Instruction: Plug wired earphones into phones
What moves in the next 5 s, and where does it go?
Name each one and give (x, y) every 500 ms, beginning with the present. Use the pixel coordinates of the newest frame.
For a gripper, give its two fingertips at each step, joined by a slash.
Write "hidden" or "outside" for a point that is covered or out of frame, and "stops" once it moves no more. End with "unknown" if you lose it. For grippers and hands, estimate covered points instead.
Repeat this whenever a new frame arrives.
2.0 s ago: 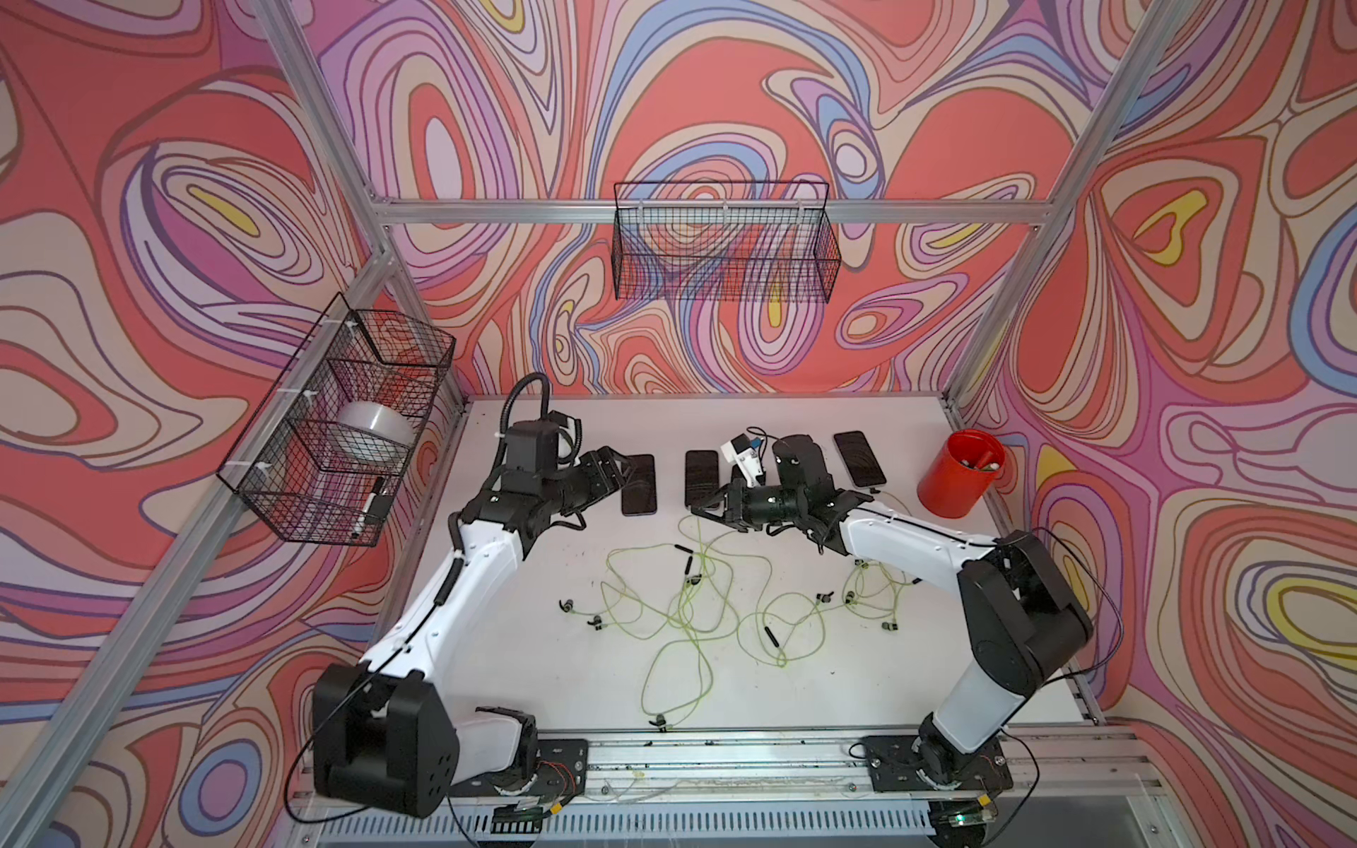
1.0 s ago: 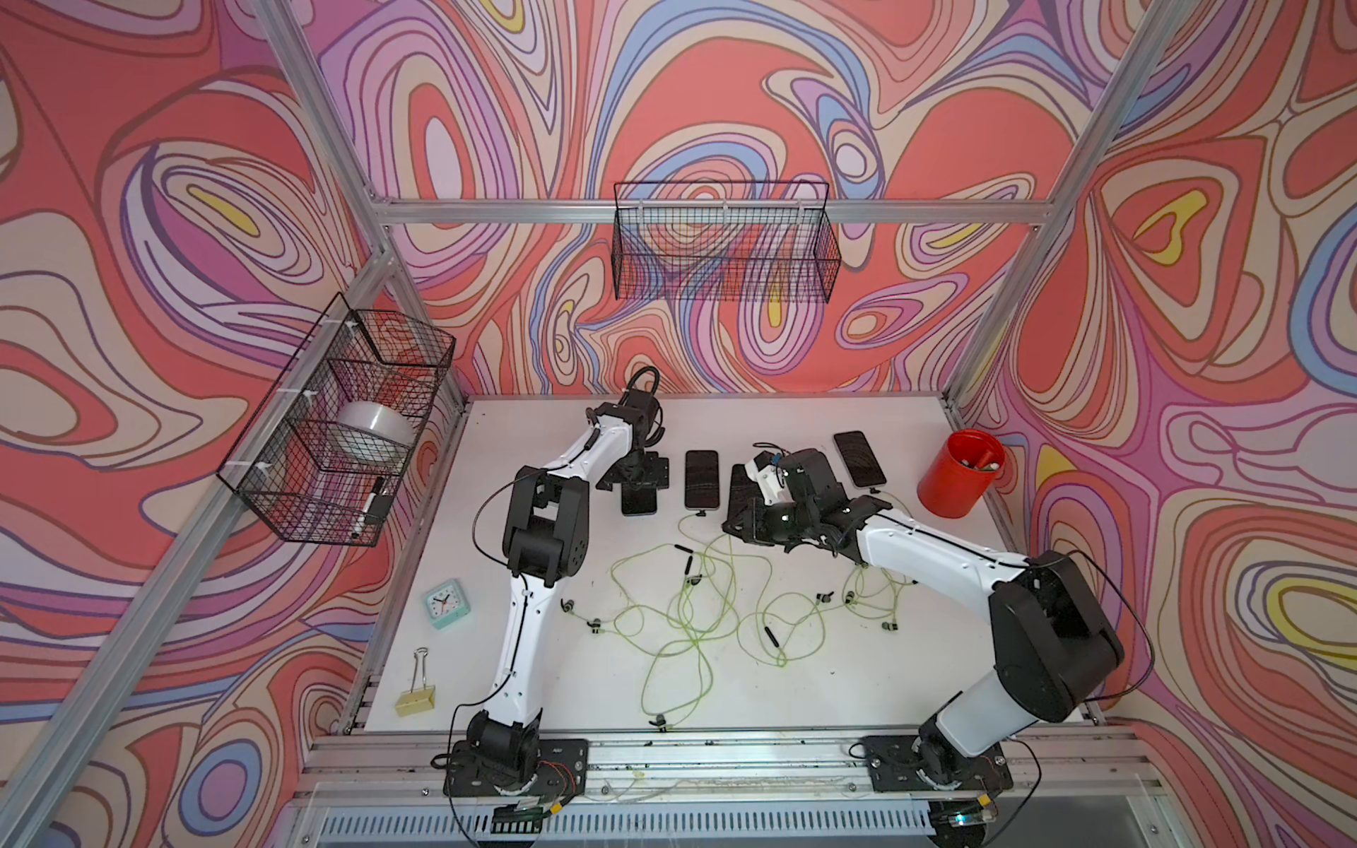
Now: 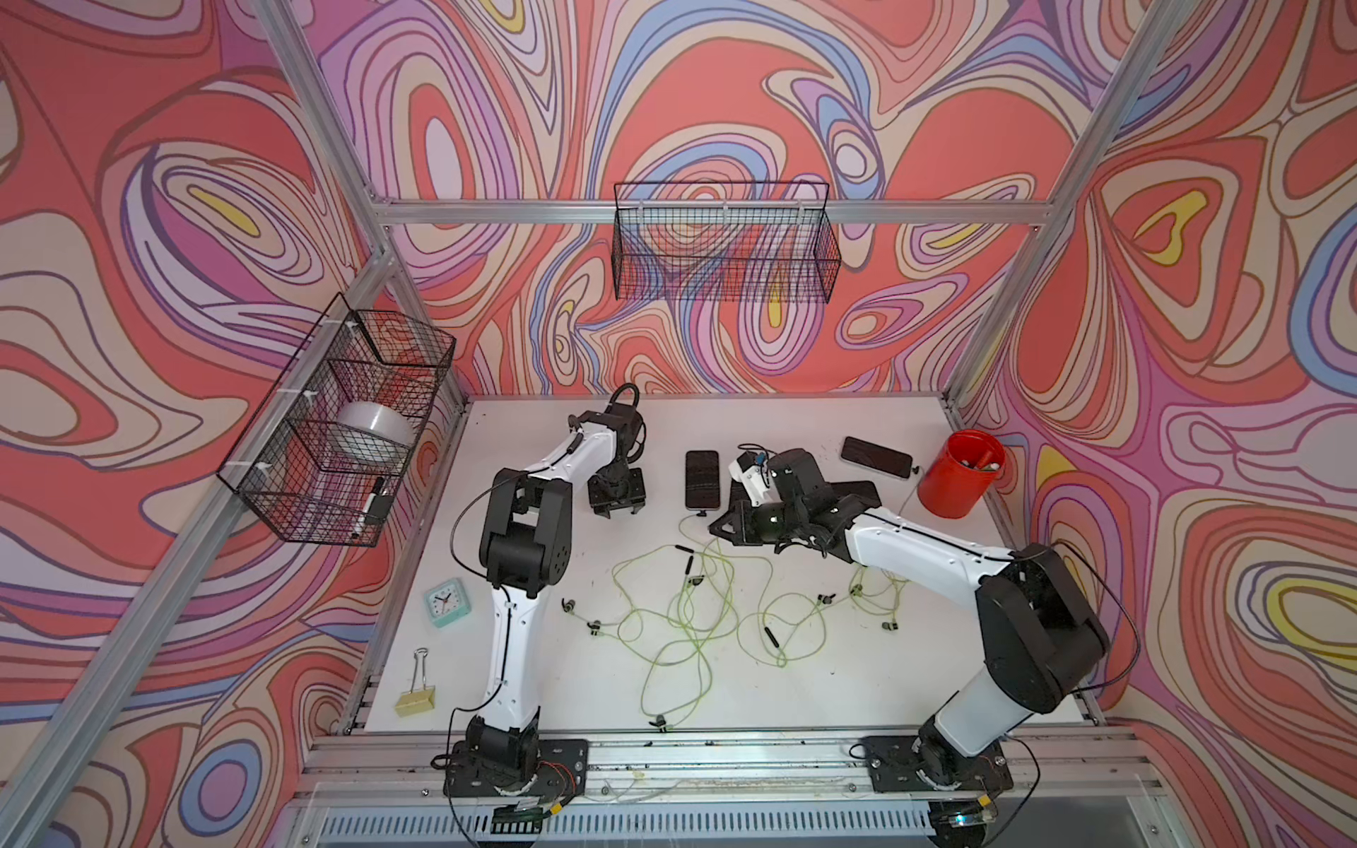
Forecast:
black smartphone: (844, 496) (847, 496) (848, 496) (842, 499) (815, 521) (807, 528) (808, 528) (806, 534) (794, 544) (788, 536) (783, 526)
green wired earphones: (657, 587) (684, 580) (708, 571) (716, 568) (717, 576) stops
robot's left gripper: (611, 515)/(635, 511) (623, 483)/(663, 478) (649, 475)/(694, 471) (657, 462)/(703, 463) (732, 438)/(774, 453) (786, 490)/(820, 514) (780, 508)/(811, 540) (784, 525)/(803, 553) (766, 536)/(789, 570) stops
robot's right gripper: (712, 528)/(714, 528) (797, 498)/(799, 498) (884, 482)/(886, 483) (879, 480)/(881, 481) (820, 493)/(821, 494) (868, 482)/(870, 482) (880, 498)/(882, 499) (881, 507)/(883, 508) (880, 512)/(882, 512) (880, 513)/(882, 514) (864, 523)/(866, 524)

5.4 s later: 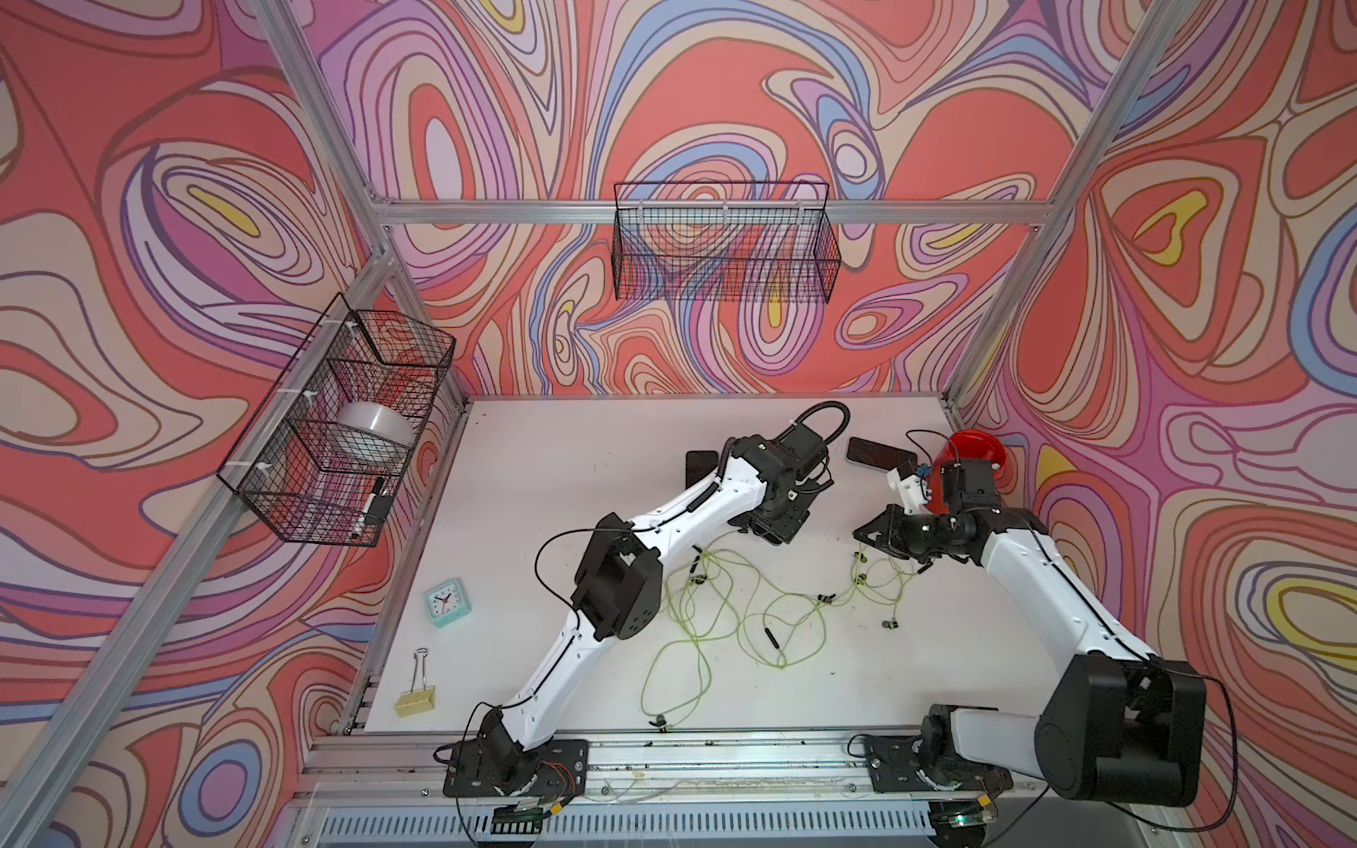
black smartphone: (778, 517) (678, 505) (642, 547) (642, 543) stops
green wired earphones: (725, 581) (683, 583) (668, 587) stops
robot's left gripper: (758, 511)/(788, 530) (664, 517)/(698, 506) (649, 562)/(665, 527) (656, 558)/(662, 520) (661, 553)/(667, 515) stops
robot's right gripper: (856, 535)/(858, 536) (760, 555)/(761, 555) (698, 543)/(699, 542) (681, 546)/(682, 545) stops

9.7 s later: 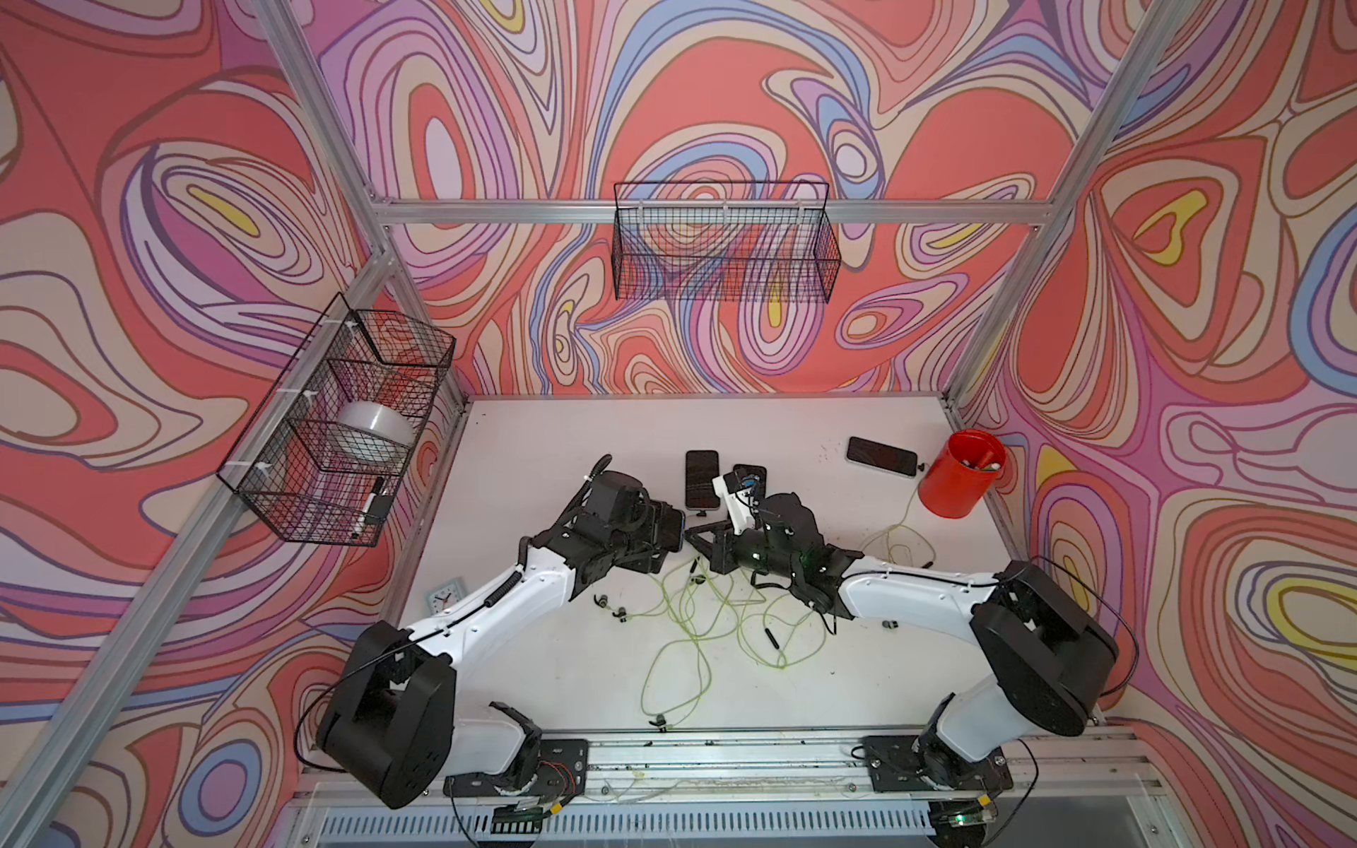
black smartphone: (647, 532) (647, 532) (647, 532) (643, 532) (642, 532) (636, 519) (629, 502) (621, 485) (627, 485) stops
green wired earphones: (666, 587) (666, 587) (666, 587) (666, 587) (666, 587) (663, 584) (660, 579) (657, 575) (648, 575) (639, 575) (634, 575)
robot's left gripper: (665, 547)/(669, 510) (665, 547)/(669, 510) (665, 548)/(669, 510) (662, 546)/(665, 509) (659, 547)/(663, 510) (657, 549)/(661, 512) (655, 548)/(659, 512) (623, 501)/(640, 470) (614, 493)/(646, 488) (615, 498)/(645, 503) (600, 484)/(646, 493)
robot's right gripper: (686, 534)/(688, 533) (686, 535)/(688, 534) (686, 536)/(688, 535) (683, 533)/(684, 533) (679, 534)/(681, 534) (677, 536)/(678, 535) (673, 538)/(687, 535) (741, 515)/(766, 512) (770, 527)/(798, 524) (817, 524)/(868, 518) (834, 506)/(885, 502)

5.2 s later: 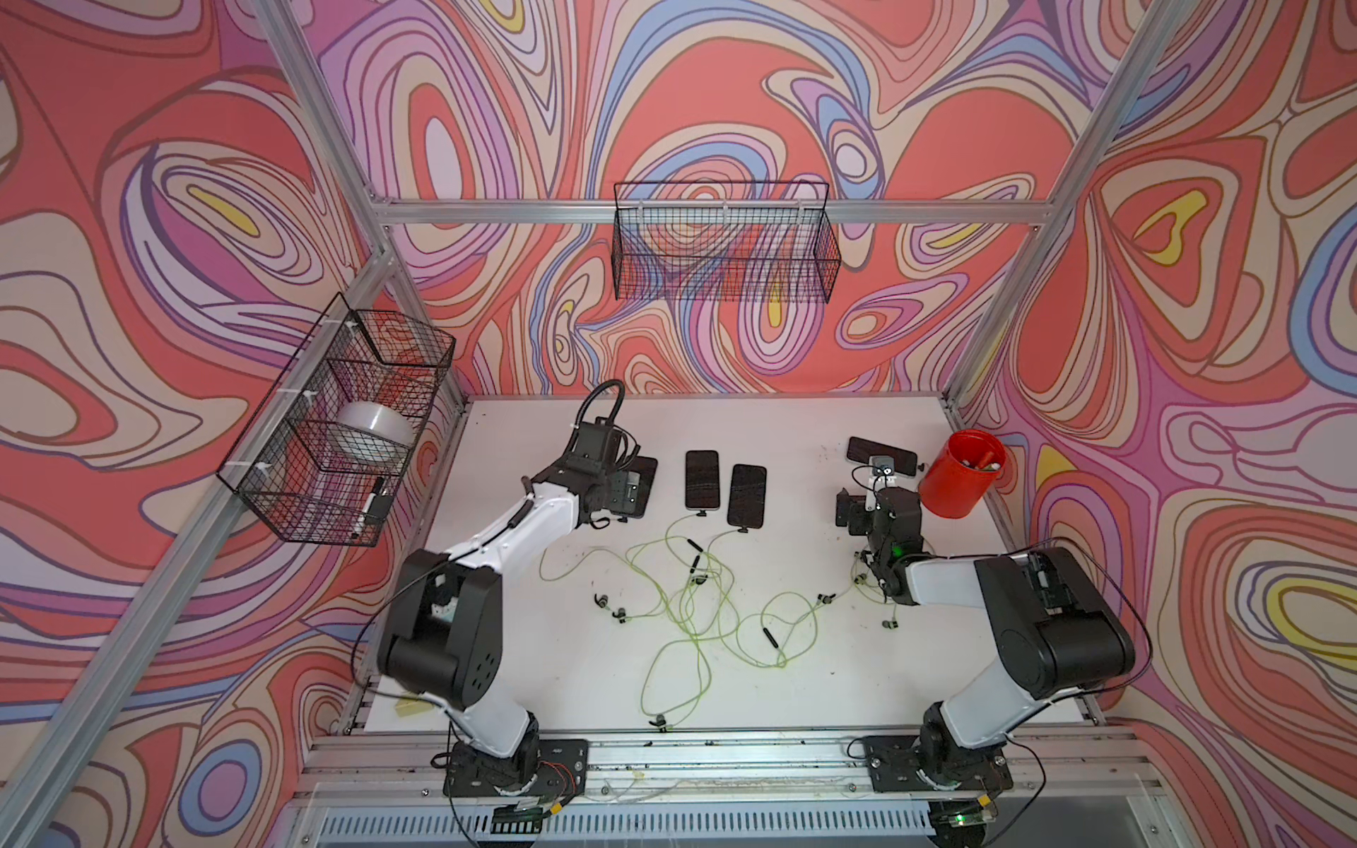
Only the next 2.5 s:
robot's left gripper: (574, 479)/(624, 487) (513, 539)/(565, 533) (499, 524)/(551, 514) (505, 524)/(556, 515) stops

